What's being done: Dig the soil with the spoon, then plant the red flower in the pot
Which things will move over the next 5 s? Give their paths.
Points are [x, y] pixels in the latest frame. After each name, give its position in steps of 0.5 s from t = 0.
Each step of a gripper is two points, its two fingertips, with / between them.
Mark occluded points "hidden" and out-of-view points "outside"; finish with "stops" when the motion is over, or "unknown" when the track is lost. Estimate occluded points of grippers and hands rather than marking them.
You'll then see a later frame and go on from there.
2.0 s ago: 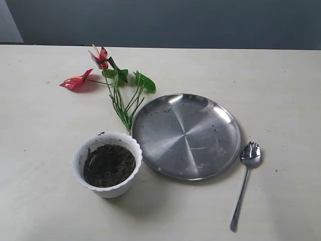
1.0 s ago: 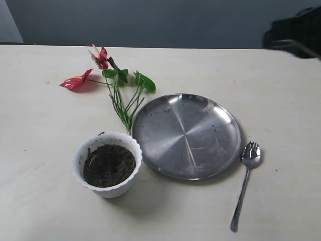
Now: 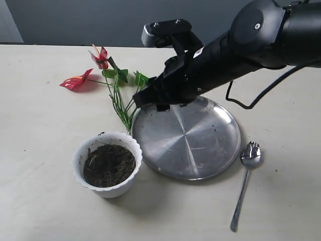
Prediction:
metal spoon: [245, 183] [245, 183] [245, 183] [245, 183] [245, 183] [245, 183] [245, 183] [251, 183] [270, 166] [219, 88] [161, 109]
robot's right gripper: [139, 101]/[158, 94] [107, 79]/[127, 72] [192, 76]/[192, 76] [227, 163]/[260, 156] [230, 176]/[258, 173] [234, 175]/[261, 174] [230, 184]/[256, 183] [237, 184]/[248, 185] [291, 169]/[293, 169] [215, 81]/[216, 79] [158, 106]/[157, 104]

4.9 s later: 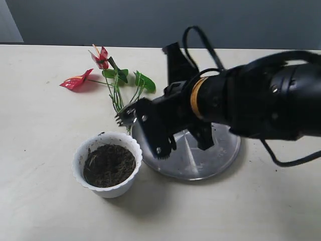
metal spoon: [167, 107] [140, 114] [121, 128] [122, 130] [115, 136] [129, 104] [152, 96] [177, 111] [187, 124] [184, 129] [184, 129]
white pot of soil: [107, 164] [107, 164] [107, 164] [107, 164] [102, 171] stops
robot's right gripper: [167, 99]/[166, 97] [141, 112]/[139, 112] [124, 127]/[122, 127] [123, 128]/[121, 127] [119, 133]/[117, 133] [126, 102]/[124, 101] [176, 101]/[176, 99] [190, 100]/[191, 99] [187, 127]/[188, 125] [149, 84]/[163, 75] [113, 80]/[132, 74]

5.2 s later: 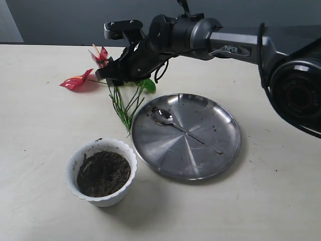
red flower with green leaves: [113, 85] [116, 86] [101, 57] [86, 28] [93, 10] [103, 5] [135, 3] [95, 46] [65, 90] [81, 91] [94, 93]
robot's right gripper: [108, 83]/[127, 78] [114, 91]/[118, 91] [44, 24]/[46, 24] outside [93, 19]/[95, 16] [124, 9]/[126, 7] outside [93, 70]/[96, 69] [71, 127]/[73, 126] [89, 131]/[91, 130] [99, 141]/[101, 140]

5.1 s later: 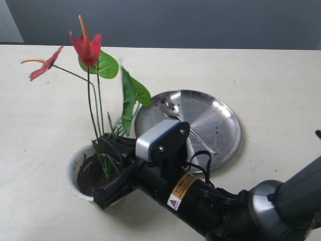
red flower with green leaves: [96, 93] [96, 94] [85, 100] [82, 104] [83, 104] [83, 100] [84, 95] stops
robot's right gripper: [103, 144]/[105, 143] [103, 155]/[105, 154] [103, 172]/[105, 171] [107, 170]/[109, 169] [107, 170]/[109, 168] [109, 169]/[111, 168] [113, 176]/[118, 172] [103, 174]/[109, 170] [233, 84]/[233, 84] outside outside

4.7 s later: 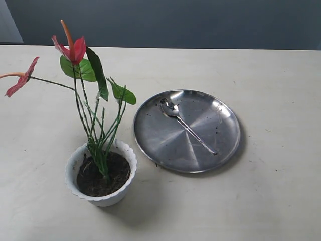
robot's right gripper: outside outside outside outside [312, 162]/[312, 162] outside outside outside stops

